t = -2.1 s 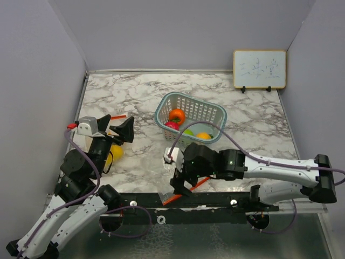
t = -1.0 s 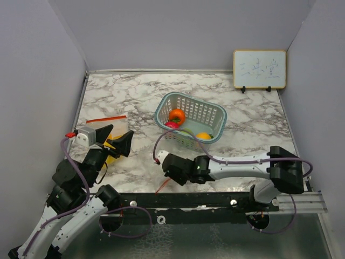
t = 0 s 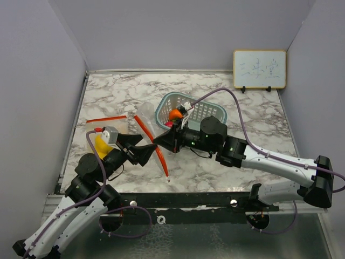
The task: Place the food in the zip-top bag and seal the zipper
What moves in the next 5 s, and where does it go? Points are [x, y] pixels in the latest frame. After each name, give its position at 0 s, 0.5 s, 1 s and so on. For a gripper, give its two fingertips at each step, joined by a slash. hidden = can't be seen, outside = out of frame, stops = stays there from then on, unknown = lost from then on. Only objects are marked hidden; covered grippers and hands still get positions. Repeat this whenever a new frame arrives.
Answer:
clear zip-top bag with orange zipper: [151, 135] [154, 134] [155, 132] [138, 128] [136, 131] [136, 132] [141, 132] [146, 131] [152, 131] stops
robot's left gripper: [144, 134]/[156, 143] [152, 138]/[152, 138] [136, 134]/[137, 134] [133, 133]/[133, 133] [135, 132]/[135, 132] [135, 132]/[135, 133] [132, 133]/[135, 134] [141, 129]/[148, 129] [148, 131]/[152, 130] [145, 131]/[153, 130] [139, 130]/[148, 128]
robot's right gripper: [153, 141]/[153, 140] [156, 141]/[157, 140] [181, 130]/[181, 130] [165, 135]/[173, 128] [152, 140]/[161, 131] [147, 137]/[156, 130] [169, 128]/[170, 128] [160, 131]/[160, 130] [158, 133]/[159, 133] stops

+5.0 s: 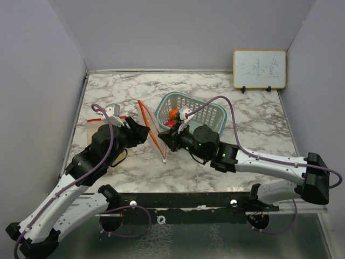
clear zip-top bag with orange zipper: [153, 132] [152, 132] [151, 133] [150, 139] [147, 149] [144, 156] [143, 151] [143, 149] stops
teal plastic basket: [190, 121] [190, 121] [190, 121] [190, 121] [190, 121] [190, 121] [190, 121] [188, 122] [190, 124] [192, 127] [192, 129]
orange bell pepper: [177, 117] [177, 117] [177, 117] [177, 117] [177, 117] [177, 117] [177, 117] [175, 117] [178, 119] [182, 120] [182, 122]
yellow-orange citrus fruit: hidden hidden hidden hidden [203, 139] [203, 139] [203, 139] [202, 139] [204, 142] [206, 145] [205, 146]
robot's left gripper: [139, 130]/[148, 128] [143, 132]/[153, 130] [149, 133]/[149, 132] [134, 138]/[134, 138] [134, 151]/[134, 151] [136, 153]/[136, 153] [136, 147]/[136, 147] [137, 145]/[137, 145] stops
robot's right gripper: [158, 134]/[159, 134] [158, 134]/[159, 134] [159, 134]/[160, 134] [178, 129]/[179, 129] [161, 142]/[172, 136] [162, 135]/[177, 125] [180, 121]/[197, 118] [176, 133]/[192, 130] [183, 136]/[187, 135] [184, 121]/[189, 120] [181, 133]/[196, 129]

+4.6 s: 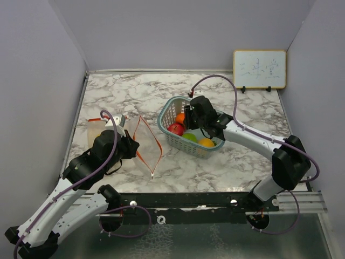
clear zip-top bag with orange zipper: [144, 147] [145, 148] [145, 148] [146, 148] [146, 149] [149, 148] [151, 147] [143, 146] [138, 144] [138, 144] [142, 144]
teal plastic basket: [192, 127] [191, 129] [190, 131] [191, 132] [192, 132] [192, 132] [192, 132] [191, 132] [190, 133] [188, 135] [188, 135]
green apple: [189, 139] [189, 141] [189, 142] [179, 146] [152, 155] [155, 141] [149, 159] [143, 158] stops
red apple: [176, 131] [174, 132] [173, 134] [174, 135] hidden hidden [177, 137] [175, 135] [173, 136] [172, 137] [161, 143]
yellow-orange citrus fruit: [206, 145] [205, 146] [204, 148] [204, 149] [203, 148] hidden [203, 148] [204, 148] [203, 149] [202, 152] [202, 152]
robot's left gripper: [138, 143]/[138, 143] [138, 144]/[138, 144] [139, 144]/[139, 144] [140, 145]/[140, 145] [143, 145]/[143, 145] [145, 146]/[146, 146] [146, 147]/[146, 147] [132, 144]/[132, 144] [133, 144]/[133, 144] stops
robot's right gripper: [184, 122]/[189, 121] [181, 135]/[196, 131] [180, 144]/[189, 141] [177, 126]/[186, 120] [147, 157]/[148, 147] [149, 140]/[158, 134] [153, 139]/[167, 127] [172, 128]/[192, 124] [166, 139]/[184, 136] [168, 143]/[179, 141] [161, 132]/[167, 123]

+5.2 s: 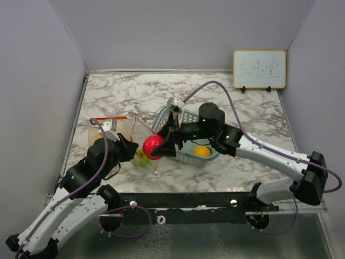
clear zip-top bag with orange zipper: [144, 145] [147, 146] [146, 148] [142, 147] [141, 147] [141, 148] [142, 149] [146, 149] [148, 149] [149, 149] [148, 152]
red apple: [154, 147] [155, 142] [149, 159] [143, 161] [143, 161] [143, 160] [144, 162] [146, 162] [148, 161] [147, 162] [146, 163]
orange bell pepper: hidden hidden [175, 131] [173, 131] [172, 133] [172, 133] [176, 123] [160, 134] [153, 144] [154, 154] [154, 158]
robot's right gripper: [152, 151]/[153, 139] [149, 143]/[157, 134] [155, 138]/[167, 125] [169, 130]/[188, 125] [169, 132]/[187, 130] [166, 131]/[178, 130] [171, 124]/[180, 122] [154, 142]/[156, 134] [149, 142]/[156, 134] [155, 139]/[168, 127] [178, 139]/[197, 133]

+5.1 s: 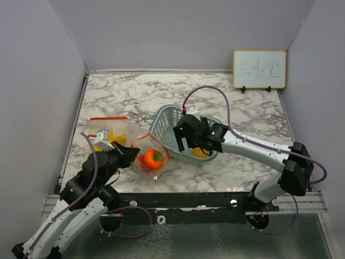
clear zip-top bag with orange zipper: [148, 153] [149, 156] [149, 156] [149, 156] [149, 156] [150, 156] [157, 159] [158, 157] [158, 156] [157, 156] [156, 153]
green apple: [141, 159] hidden hidden hidden hidden [139, 174] [149, 180] [150, 176] [148, 176] [147, 176] hidden
red apple: [146, 163] [144, 166] [144, 166] [144, 166] [146, 167] [151, 172] [160, 174] [161, 172] [160, 172] [160, 172] [159, 168]
orange bell pepper: [154, 159] [154, 163] [154, 163] [154, 163] [155, 162] [157, 158] [160, 156] [159, 155] [159, 155] [158, 155] [156, 153]
yellow-orange citrus fruit: [201, 152] [200, 153] [202, 153] [181, 151] [161, 154] [154, 140] [155, 141] [156, 140] [156, 141] [155, 141] [152, 140]
robot's left gripper: [139, 149]/[139, 149] [142, 151]/[142, 151] [141, 151]/[141, 151] [141, 151]/[141, 151] [141, 149]/[141, 149] [144, 150]/[144, 150] [150, 150]/[150, 150] [151, 150]/[151, 150] [151, 150]/[151, 150] [150, 150]/[150, 150] [143, 149]/[143, 149]
robot's right gripper: [181, 144]/[200, 137] [188, 150]/[206, 144] [194, 153]/[202, 149] [182, 132]/[192, 127] [153, 161]/[153, 151] [147, 137]/[154, 130] [148, 140]/[158, 133] [148, 142]/[165, 129] [169, 143]/[184, 134] [169, 147]/[177, 142] [172, 138]/[172, 138]

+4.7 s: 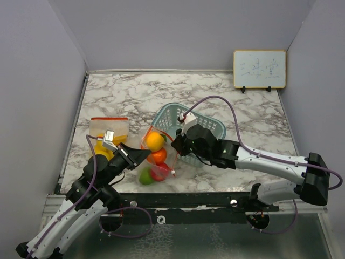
clear zip-top bag with orange zipper: [157, 156] [155, 149] [152, 142] [149, 147] [153, 154] [153, 153] [152, 151] [148, 138] [145, 128] stops
green apple: [147, 176] hidden hidden [139, 161] hidden hidden hidden hidden [154, 150] [155, 147] [155, 147]
red apple: [159, 172] [160, 166] [161, 160] [152, 165] [156, 172] [154, 172] [154, 170] [151, 155] [148, 141] stops
orange bell pepper: [157, 155] [155, 150] [154, 145] [143, 149] [153, 157] [154, 158] [152, 156] [148, 144] [146, 133] stops
yellow-orange citrus fruit: [154, 141] [150, 139] [147, 137] [142, 137] [150, 144] [153, 144] [151, 143] [146, 132] [142, 121] stops
robot's left gripper: [150, 150]/[150, 150] [130, 144]/[130, 144] [144, 144]/[144, 144] [139, 147]/[145, 147] [146, 139]/[147, 139] [149, 133]/[154, 133] [128, 129]/[144, 135] [140, 152]/[146, 156] [141, 154]/[152, 160] [145, 145]/[160, 150] [149, 137]/[155, 138]
robot's right gripper: [172, 143]/[172, 143] [172, 131]/[173, 131] [161, 131]/[162, 131] [163, 146]/[163, 145] [155, 160]/[158, 155] [153, 167]/[160, 149] [151, 163]/[162, 150] [149, 135]/[150, 135] [152, 117]/[152, 117] [149, 117]/[150, 117] [149, 117]/[149, 117]

